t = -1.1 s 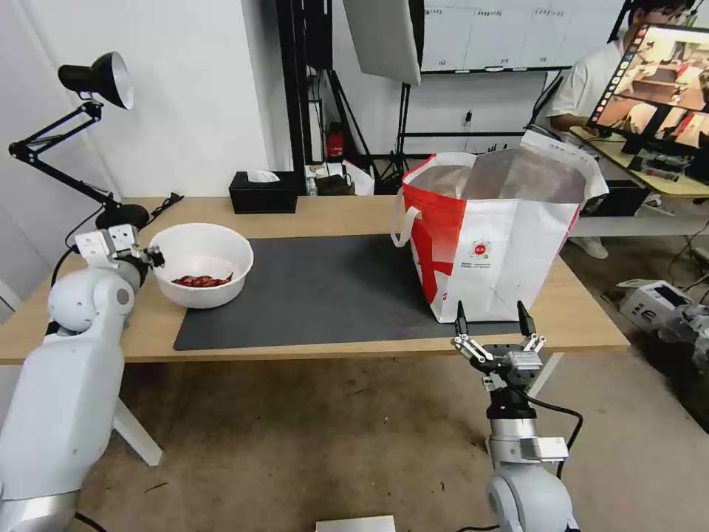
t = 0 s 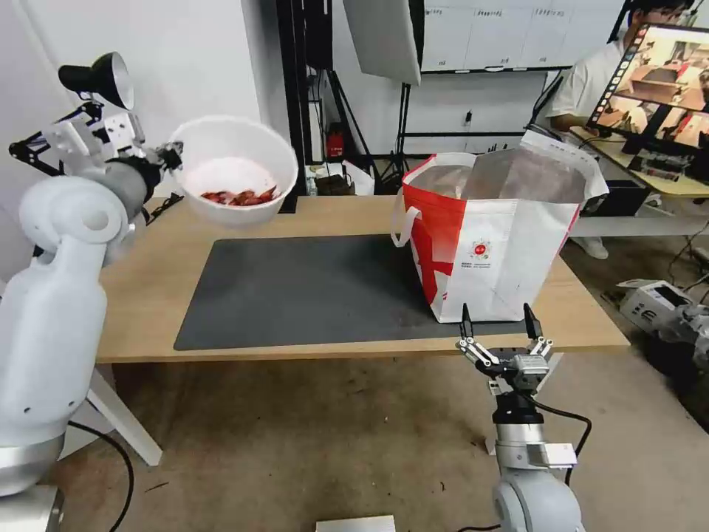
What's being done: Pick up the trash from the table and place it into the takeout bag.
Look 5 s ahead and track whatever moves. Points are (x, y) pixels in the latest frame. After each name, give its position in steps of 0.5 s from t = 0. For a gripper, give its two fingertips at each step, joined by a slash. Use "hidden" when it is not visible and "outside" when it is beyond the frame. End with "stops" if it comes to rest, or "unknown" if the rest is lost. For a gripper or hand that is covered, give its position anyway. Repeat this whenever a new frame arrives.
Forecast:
white plastic bowl with red food scraps: (233, 171) (288, 144) (343, 118) (396, 98) (434, 103) (448, 122) (462, 141) (471, 152) hidden hidden hidden
robot's left gripper: (178, 140)/(178, 140) (225, 96)/(225, 96) (285, 76)/(285, 76) (343, 61)/(343, 61) (386, 66)/(386, 66) (409, 79)/(409, 79) (425, 99)/(426, 99) (430, 126)/(430, 126) (434, 153)/(454, 152) (418, 155)/(464, 153) (348, 126)/(396, 124)
robot's right gripper: (525, 306)/(466, 306) (529, 308)/(469, 309) (537, 309)/(476, 310) (543, 309)/(481, 309) (543, 308)/(482, 308) (542, 308)/(481, 308) (542, 308)/(481, 307) (540, 308)/(481, 306) (539, 309)/(480, 307) (540, 308)/(481, 306) (545, 307)/(485, 305)

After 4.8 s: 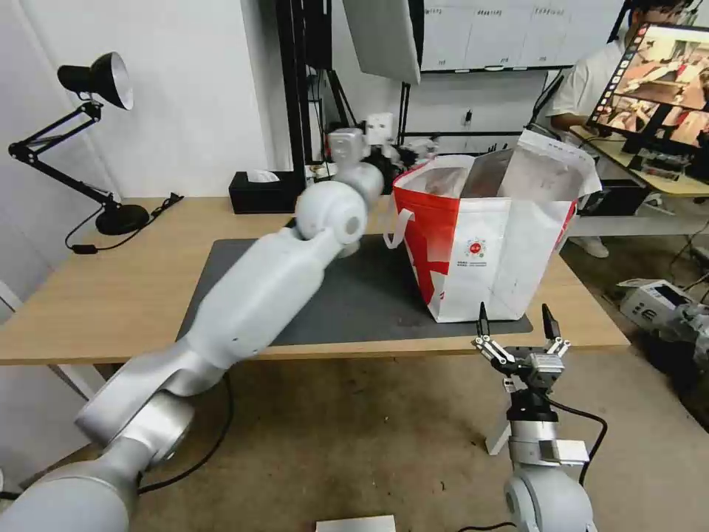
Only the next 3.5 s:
robot's left gripper: (390, 134)/(439, 132) (286, 128)/(333, 126) (238, 195)/(284, 194) (195, 263)/(244, 262) (179, 293)/(234, 293) (176, 304)/(234, 306) stops
robot's right gripper: (544, 307)/(484, 305) (544, 307)/(484, 306) (541, 307)/(481, 307) (541, 313)/(481, 313) (541, 318)/(480, 320) stops

